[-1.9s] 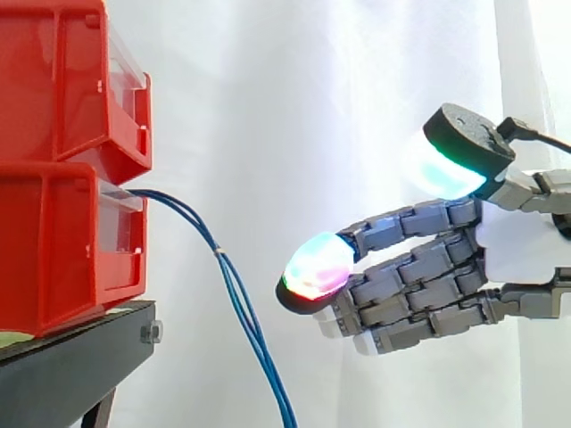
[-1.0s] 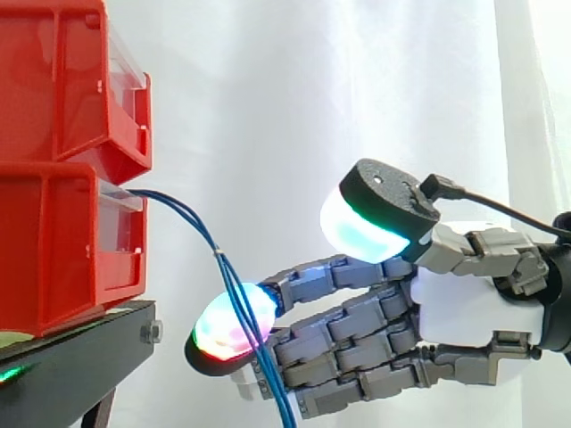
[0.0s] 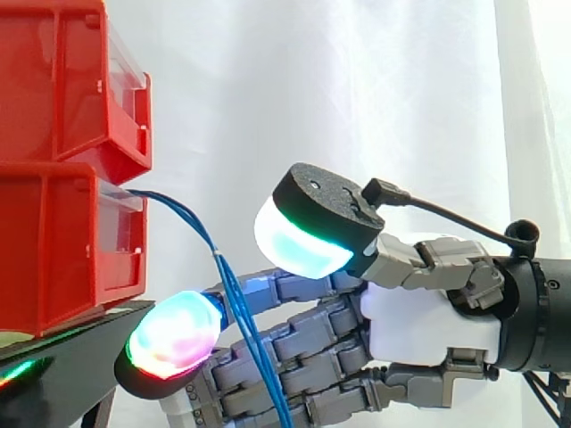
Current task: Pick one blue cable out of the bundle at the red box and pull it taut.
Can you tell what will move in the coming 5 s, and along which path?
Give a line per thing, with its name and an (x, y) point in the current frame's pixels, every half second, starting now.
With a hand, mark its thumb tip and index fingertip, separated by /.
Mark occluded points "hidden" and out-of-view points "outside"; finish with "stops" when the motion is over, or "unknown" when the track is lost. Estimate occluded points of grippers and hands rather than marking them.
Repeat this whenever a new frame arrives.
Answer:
robot hand: (267, 236)/(159, 337) (267, 236)/(181, 330) (260, 215)/(194, 289) (259, 215)/(192, 287) (251, 218)/(186, 288) (245, 218)/(182, 288) (236, 244)/(175, 305) (229, 249)/(172, 295) (232, 239)/(176, 287) (227, 248)/(191, 277) (228, 255)/(196, 284)

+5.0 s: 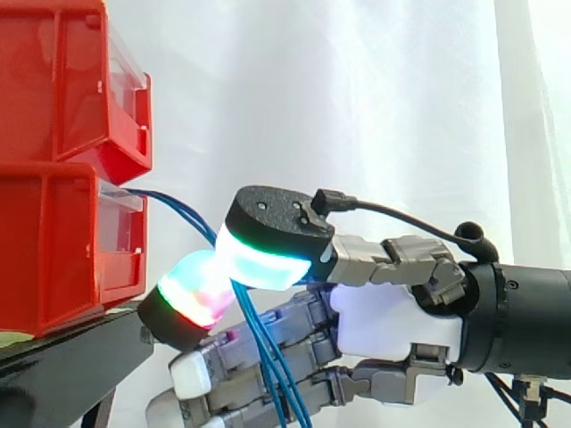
blue cable bundle: (237, 280) (285, 272) (322, 258) (330, 249) (327, 248) (353, 262) (335, 243) (337, 246) (340, 254) (332, 248) (335, 247)
robot hand: (228, 255)/(196, 284) (275, 248)/(250, 279) (333, 257)/(306, 284) (348, 243)/(326, 287) (342, 239)/(325, 286) (343, 243)/(334, 280) (374, 253)/(327, 276) (327, 223)/(327, 276) (329, 233)/(326, 280) (331, 228)/(322, 276) (337, 224)/(324, 276)

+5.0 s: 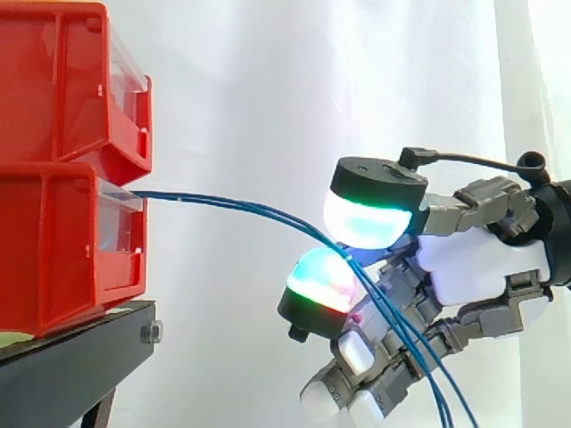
blue cable bundle: (335, 247) (333, 247) (349, 254) (344, 252) (342, 251) (339, 251) (309, 256) (310, 256) (310, 256) (330, 245) (353, 231)
robot hand: (337, 224)/(324, 276) (341, 238)/(321, 272) (343, 234)/(323, 268) (345, 234)/(321, 268) (342, 223)/(317, 270) (337, 208)/(311, 271) (343, 234)/(294, 279) (337, 266)/(294, 278) (343, 212)/(297, 277) (356, 243)/(310, 264) (342, 197)/(307, 226)

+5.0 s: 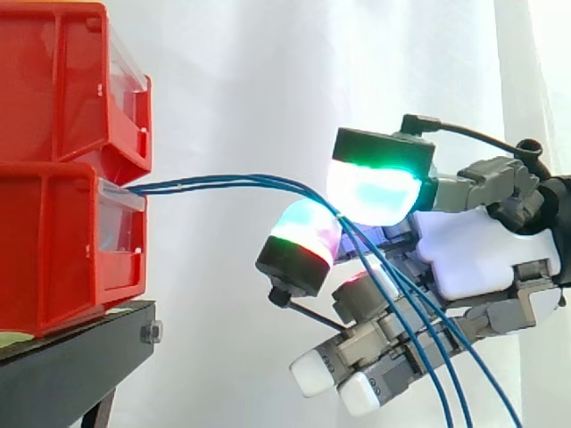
blue cable bundle: (353, 231) (353, 226) (352, 222) (348, 221) (345, 222) (345, 223) (344, 224) (344, 226) (344, 228) (344, 231) (349, 231)
robot hand: (342, 197)/(307, 226) (348, 199)/(309, 222) (355, 201)/(311, 218) (353, 202)/(308, 217) (348, 202)/(305, 218) (346, 202)/(304, 219) (344, 202)/(303, 221) (345, 198)/(304, 224) (347, 191)/(304, 228) (349, 183)/(305, 232) (352, 198)/(306, 228)

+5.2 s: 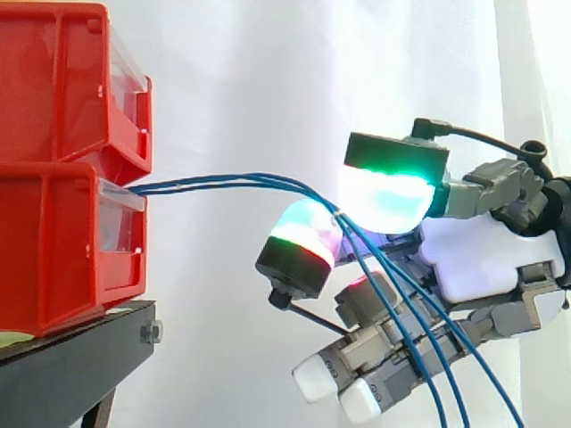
blue cable bundle: (352, 230) (343, 228) (340, 226) (332, 233) (328, 252) (322, 259) (329, 252) (346, 239) (364, 226) (376, 216) (349, 234)
robot hand: (352, 204)/(307, 226) (339, 181)/(302, 226) (338, 179)/(298, 223) (348, 202)/(298, 239) (358, 211)/(319, 283) (364, 242)/(319, 296) (346, 219)/(315, 277) (341, 210)/(316, 271) (337, 203)/(316, 267) (334, 196)/(316, 264) (338, 196)/(313, 269)

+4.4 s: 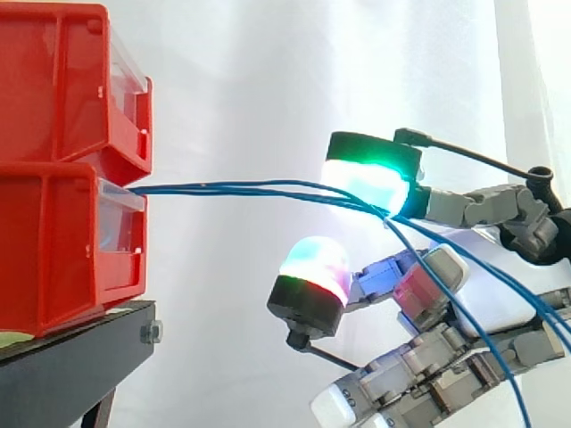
blue cable bundle: (379, 214) (353, 231) (327, 249) (338, 245) (350, 242) (345, 233) (342, 229) stops
robot hand: (334, 196)/(317, 263) (338, 196)/(313, 268) (342, 196)/(310, 274) (357, 216)/(318, 267) (372, 235)/(326, 259) (365, 235)/(324, 253) (360, 233)/(323, 251) (357, 232)/(321, 251) (357, 232)/(320, 253) (355, 227)/(318, 251) (346, 215)/(313, 244)

